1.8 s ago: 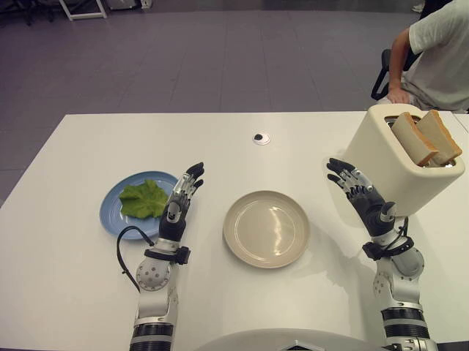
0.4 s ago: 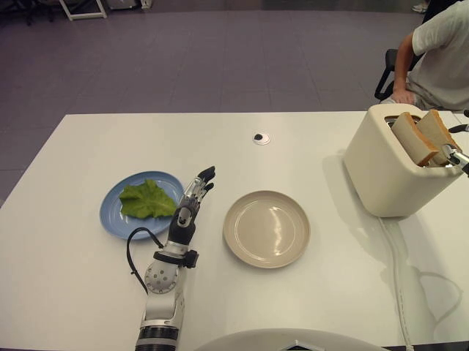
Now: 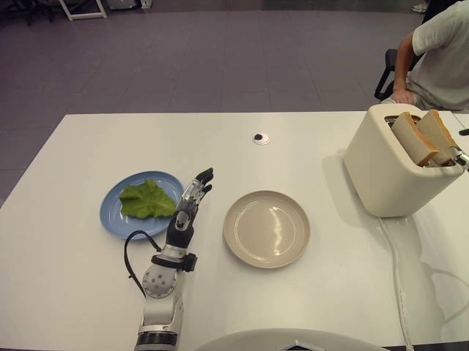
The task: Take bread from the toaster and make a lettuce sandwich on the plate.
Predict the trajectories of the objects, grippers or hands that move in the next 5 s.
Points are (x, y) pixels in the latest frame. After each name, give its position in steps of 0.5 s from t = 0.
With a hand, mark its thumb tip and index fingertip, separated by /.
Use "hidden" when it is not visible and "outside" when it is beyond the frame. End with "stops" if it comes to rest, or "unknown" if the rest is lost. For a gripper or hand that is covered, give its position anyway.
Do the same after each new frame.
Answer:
white bread slice: (433, 141) (433, 140) (433, 139) (441, 109) (356, 135) (278, 195) (268, 222) (268, 226) stops
left robot hand: (180, 222)/(212, 169) (179, 223)/(211, 168) (178, 224)/(211, 169) (178, 224)/(212, 168) (176, 218)/(210, 164) (171, 215)/(206, 160) (169, 216)/(205, 161) (167, 204)/(194, 152) (159, 198)/(176, 155) (148, 202)/(158, 171) (136, 205)/(139, 186)
right robot hand: (451, 149)/(459, 133) (443, 158)/(455, 143) (444, 156)/(455, 143) outside (300, 159)/(298, 143) (281, 189)/(277, 175) (272, 242)/(255, 206) (307, 224)/(284, 169) (328, 200)/(307, 144) (326, 202)/(307, 150) (325, 204)/(306, 156)

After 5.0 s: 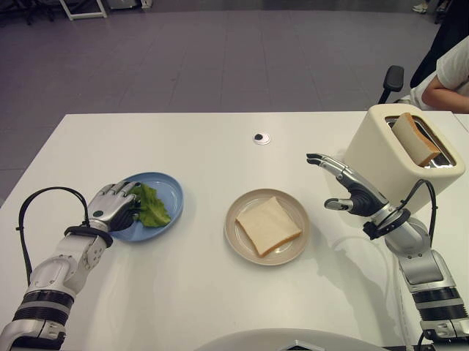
white bread slice: (413, 143) (413, 143) (413, 143) (413, 143) (413, 143) (413, 142) (414, 142) (415, 141) (422, 126) (376, 143) (316, 170)
green lettuce leaf: (144, 205) (186, 207) (227, 209) (269, 211) (271, 217) stops
left robot hand: (136, 205)/(139, 186) (177, 206)/(179, 188) (217, 206)/(219, 190) (257, 207)/(259, 192) (258, 217)/(262, 201) (256, 219)/(261, 196) (251, 215)/(258, 181) (246, 212)/(254, 167) (245, 212)/(252, 166) (229, 205)/(241, 160) (209, 195)/(228, 153)
right robot hand: (325, 204)/(306, 156) (326, 201)/(307, 153) (326, 198)/(308, 149) (326, 195)/(309, 146) (325, 195)/(308, 146) (344, 186)/(334, 143) (377, 172)/(377, 139) (410, 157)/(420, 135) (430, 130)/(443, 109) (387, 145)/(394, 126) (328, 171)/(327, 155)

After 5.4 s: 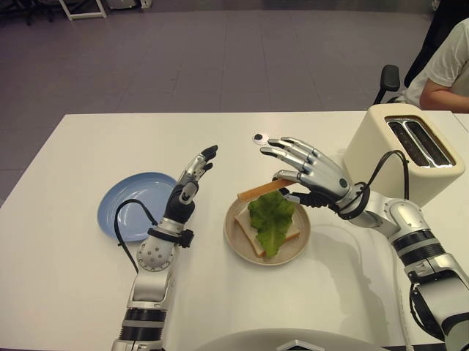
white bread slice: (267, 226) (265, 225) (265, 225) (265, 225) (265, 225) (265, 225) (265, 223) (261, 204) (256, 179) stops
white bread slice: (268, 192) (260, 212) (260, 227) (260, 227) (260, 227) (260, 227) (261, 224) (260, 205) (256, 179) stops
green lettuce leaf: (271, 221) (269, 222) (268, 221) (268, 221) (268, 221) (268, 221) (269, 219) (265, 199) (258, 173) stops
beige plate: (267, 227) (265, 226) (265, 226) (265, 226) (265, 226) (265, 226) (265, 223) (261, 204) (256, 179) stops
left robot hand: (193, 187)/(217, 146) (196, 186)/(219, 147) (196, 186)/(220, 147) (204, 202)/(227, 161) (210, 250)/(224, 220) (217, 296)/(220, 291) (233, 289)/(233, 285) (241, 256)/(239, 252) (242, 227)/(244, 214) (222, 224)/(237, 190) (174, 222)/(210, 167)
right robot hand: (281, 192)/(274, 178) (279, 214)/(267, 200) (291, 249)/(259, 201) (307, 269)/(263, 216) (333, 304)/(291, 263) (332, 305)/(325, 297) (319, 292)/(315, 289) (295, 258)/(293, 254) (288, 226)/(281, 211) (317, 221)/(291, 188) (374, 196)/(326, 157)

